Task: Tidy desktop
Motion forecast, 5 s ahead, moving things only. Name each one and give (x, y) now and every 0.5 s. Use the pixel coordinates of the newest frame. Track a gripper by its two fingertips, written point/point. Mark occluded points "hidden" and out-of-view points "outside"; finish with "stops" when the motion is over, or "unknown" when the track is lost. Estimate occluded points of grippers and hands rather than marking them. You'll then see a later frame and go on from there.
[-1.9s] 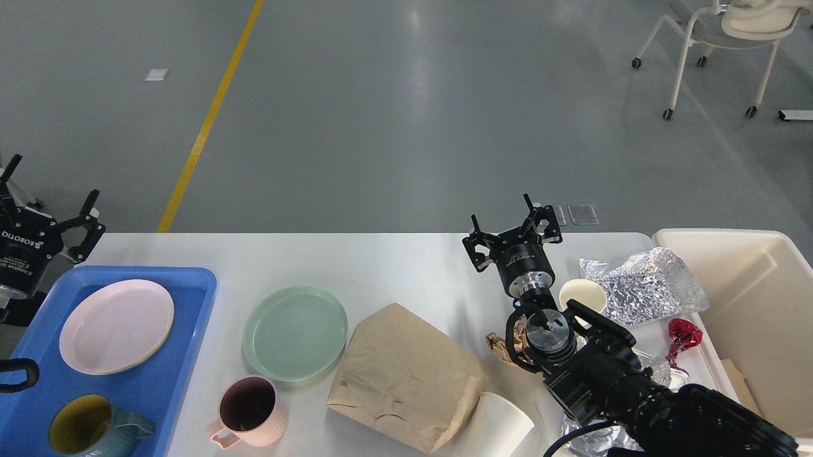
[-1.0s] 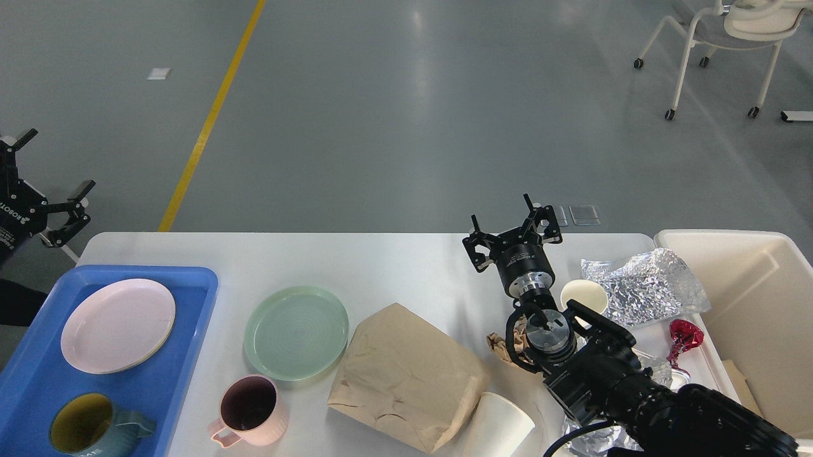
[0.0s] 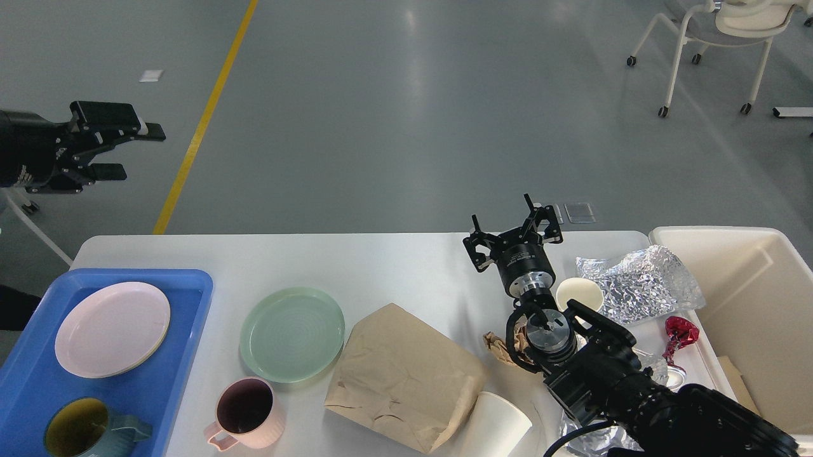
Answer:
pink mug: (250, 413) (250, 413) (250, 413) (250, 413) (250, 413) (242, 395) (229, 367) (161, 324) (0, 342) (7, 395) (13, 420)
robot's left gripper: (161, 136)/(124, 170) (253, 271)/(200, 280) (256, 363)/(207, 362) (248, 394)/(205, 388) (243, 408)/(206, 402) (240, 409)/(240, 409) (240, 409)/(239, 409) (145, 300)/(143, 300) outside outside outside

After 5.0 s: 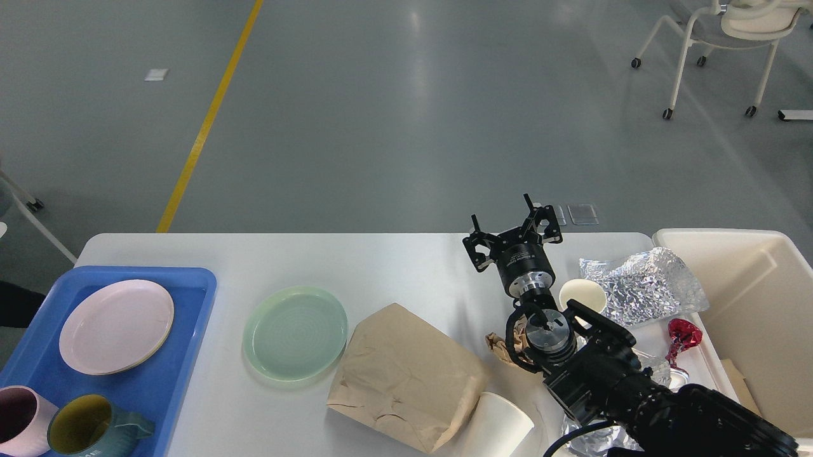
robot's left gripper: outside (24, 410)/outside (4, 305)/outside (187, 116)/(141, 121) (259, 257)/(218, 240) (251, 312)/(210, 296) (244, 318)/(199, 318) (253, 318)/(211, 319) (254, 328)/(219, 325) (253, 331)/(229, 327) (238, 332)/(236, 332)

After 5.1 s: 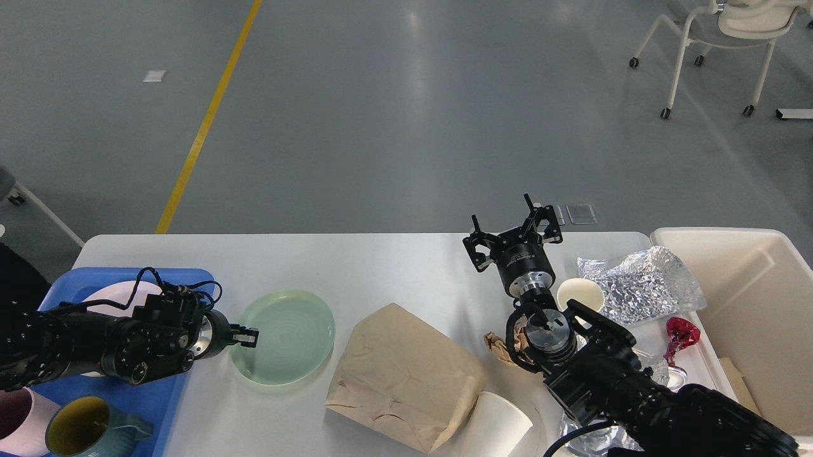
green plate: (283, 338) (300, 329) (261, 268) (179, 174) (50, 252) (78, 303) (110, 324) stops
robot's left gripper: (236, 332)/(236, 332) (253, 321)/(253, 321) (223, 278)/(223, 278) (126, 172)/(126, 172) outside (12, 308)/(12, 308) (54, 321)/(32, 327) (43, 271)/outside outside (46, 18)/(99, 73) (100, 40)/(153, 87)

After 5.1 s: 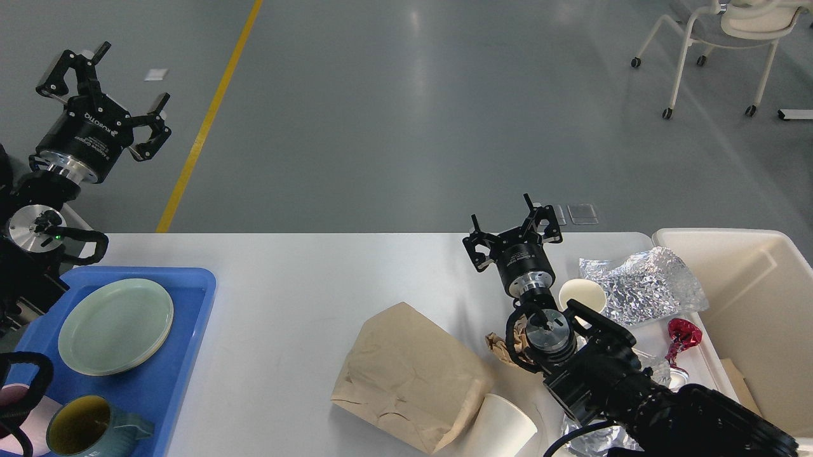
robot's left gripper: (106, 43)/(159, 90) (140, 106)/(190, 144) (156, 169)/(205, 199) stops
robot's right gripper: (523, 194)/(476, 213) (523, 194)/(476, 213) (523, 194)/(476, 213) (523, 194)/(476, 213) (524, 194)/(477, 213) (524, 194)/(477, 213) (524, 194)/(477, 213) (502, 166)/(457, 191) (543, 36)/(484, 61) (583, 31)/(520, 52) (635, 71)/(573, 82)

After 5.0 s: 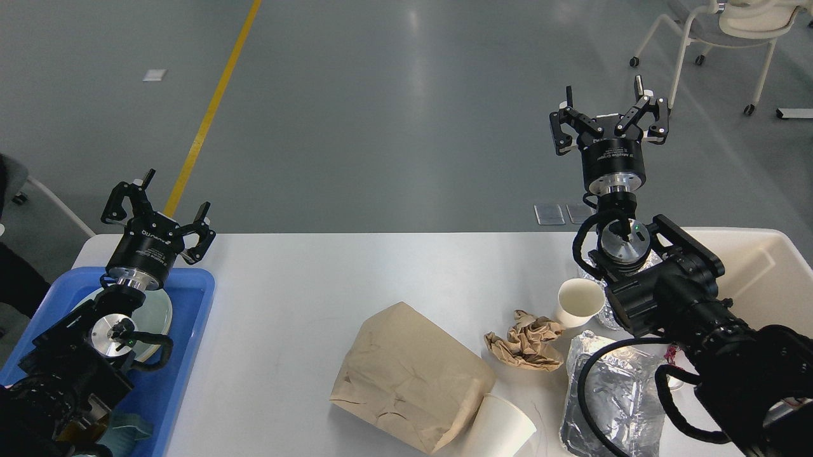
brown paper bag: (413, 377) (413, 377) (413, 377) (413, 377) (413, 377) (413, 377) (413, 377) (410, 378) (408, 381) (406, 386) (420, 303)
robot's right gripper: (635, 72)/(572, 82) (553, 42)/(506, 85) (467, 148)/(516, 168) (536, 241)/(607, 241) (556, 255)/(621, 259) (459, 315)/(516, 313) (405, 377)/(459, 385) (416, 374)/(464, 386) (419, 375)/(456, 385) (437, 385)/(437, 385) (457, 317)/(457, 317)

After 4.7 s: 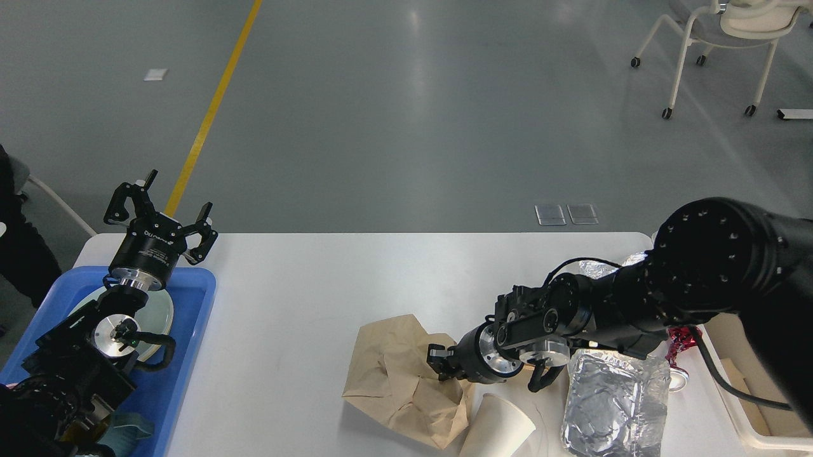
brown paper bag: (408, 381) (430, 237) (617, 182) (793, 191) (805, 270) (769, 351) (751, 392) stops
robot's right gripper: (438, 379)/(438, 379) (458, 235)/(458, 235) (574, 104)/(574, 104) outside outside (795, 304)/outside (746, 211)/(803, 229) (573, 236)/(634, 240) (572, 248)/(642, 257) (604, 274)/(659, 280) (587, 283)/(638, 293)

